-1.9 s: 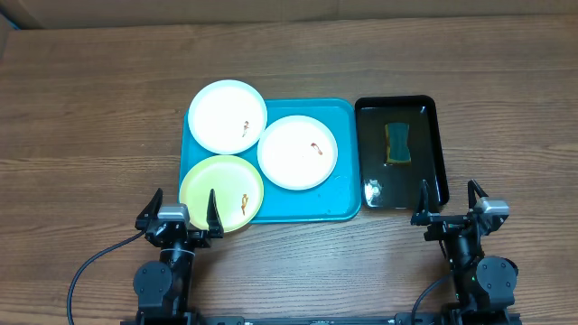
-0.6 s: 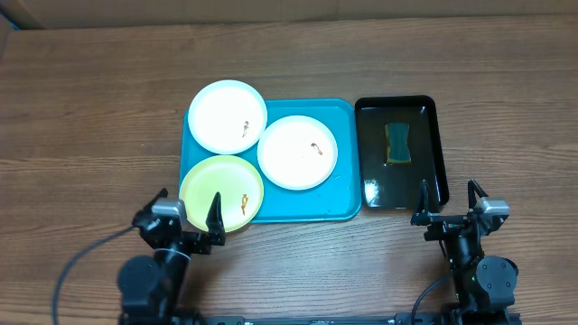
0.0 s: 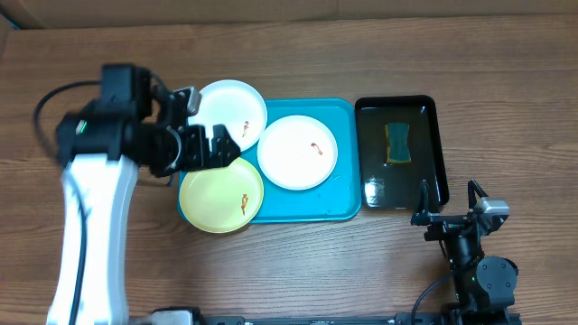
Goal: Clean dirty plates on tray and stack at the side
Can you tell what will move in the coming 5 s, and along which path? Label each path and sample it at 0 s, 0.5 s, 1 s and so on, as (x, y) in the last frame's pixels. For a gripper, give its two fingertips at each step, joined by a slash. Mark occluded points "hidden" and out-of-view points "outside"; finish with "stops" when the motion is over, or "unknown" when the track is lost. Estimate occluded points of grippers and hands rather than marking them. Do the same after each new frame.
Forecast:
robot's left gripper: (197, 160)/(239, 151) (254, 160)/(271, 159) (253, 166)/(275, 165) (255, 156)/(270, 156) (259, 157)/(269, 156) (255, 158)/(272, 157) (244, 159)/(283, 157) stops
robot's right gripper: (424, 182)/(469, 183) (424, 182)/(469, 183) (424, 182)/(469, 183) (424, 182)/(469, 183) (425, 182)/(469, 183) (435, 168)/(486, 165) (413, 141)/(455, 146) (391, 151)/(425, 157) (382, 153)/(412, 157) (393, 165)/(397, 165) (381, 139)/(410, 143)

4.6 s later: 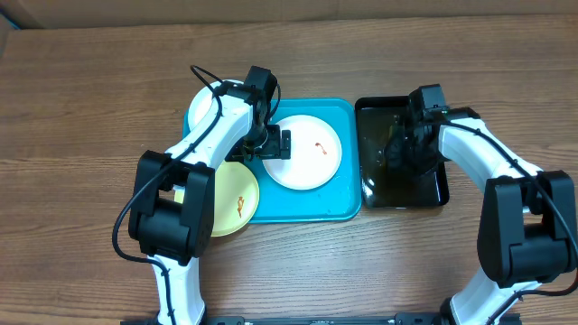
robot's left gripper: (244, 159)/(283, 157) (244, 159)/(283, 157) (244, 159)/(283, 157) (244, 159)/(283, 157) (244, 159)/(283, 157) (244, 159)/(283, 157) (259, 157)/(269, 156) (262, 158)/(266, 158) (262, 160)/(269, 160) (266, 158)/(267, 158) (267, 157)/(267, 157)
robot's right gripper: (387, 167)/(405, 169) (382, 137)/(410, 140) (392, 152)/(407, 155) (385, 131)/(412, 138) (391, 146)/(406, 150) (386, 149)/(415, 156) (388, 156)/(417, 162) (390, 158)/(414, 163) (400, 161)/(401, 161) (404, 154)/(405, 154) (407, 153)/(408, 153)

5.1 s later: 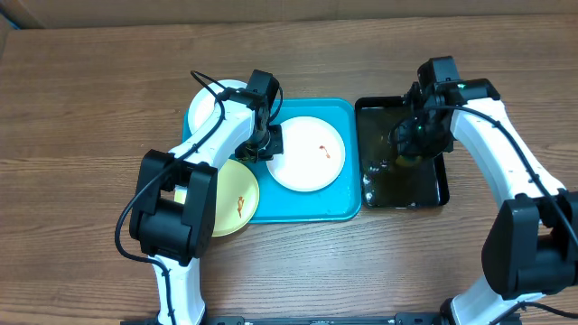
green and yellow sponge: (408, 146) (403, 142) hidden hidden hidden (332, 153) (332, 151) (326, 154) (325, 151) (367, 118) (410, 134)
robot's right gripper: (406, 151)/(407, 151) (400, 147)/(401, 147) (356, 140)/(356, 140) (338, 144)/(338, 144) (334, 157)/(339, 155) (336, 154)/(336, 154) (337, 143)/(337, 143) (335, 151)/(335, 151) (310, 164)/(311, 164) (376, 123)/(376, 123) (411, 147)/(411, 147)

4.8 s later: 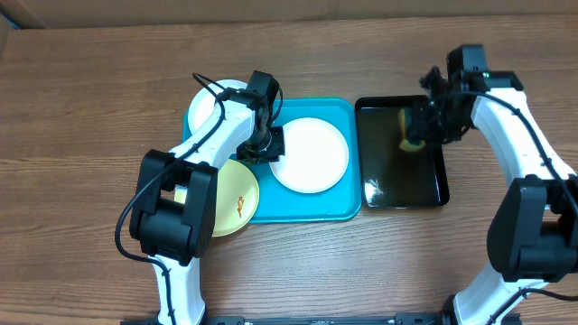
white plate: (309, 155) (310, 157) (311, 159) (308, 152) (305, 142) (311, 107) (346, 112) (373, 111) (382, 106) stops
green and yellow sponge: (411, 129) (409, 142) (407, 154) (407, 154) (407, 154) (407, 154) (407, 154) (407, 154) (407, 154) hidden hidden
robot's left gripper: (266, 160)/(275, 159) (269, 161)/(277, 160) (271, 164)/(271, 164) (270, 147)/(270, 147) (265, 140)/(265, 140) (271, 109)/(271, 109) (311, 109)/(311, 109) (333, 108)/(333, 108) (362, 103)/(362, 103) (367, 96)/(368, 96) (364, 94)/(364, 94)
robot's right gripper: (411, 137)/(411, 137) (397, 156)/(415, 160) (420, 101)/(458, 115) (455, 99)/(494, 117) stops

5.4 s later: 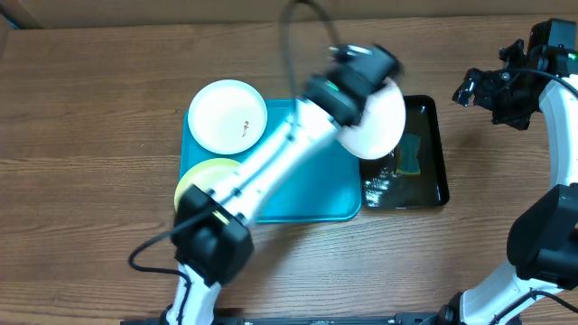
white plate: (370, 117) (235, 88) (126, 131) (121, 149) (138, 148) stops
yellow-green plate: (217, 198) (217, 198) (217, 198) (217, 198) (217, 198) (217, 198) (217, 198) (224, 196) (252, 186) (279, 176) (279, 176)
robot's left gripper: (328, 98)/(328, 98) (188, 106)/(188, 106) (70, 164)/(70, 164) (94, 175)/(94, 175) (103, 185)/(127, 165) (130, 193)/(146, 182) (158, 207)/(173, 198) (183, 210)/(192, 206) (215, 205)/(222, 203) (257, 201)/(273, 201) (239, 183)/(257, 183)

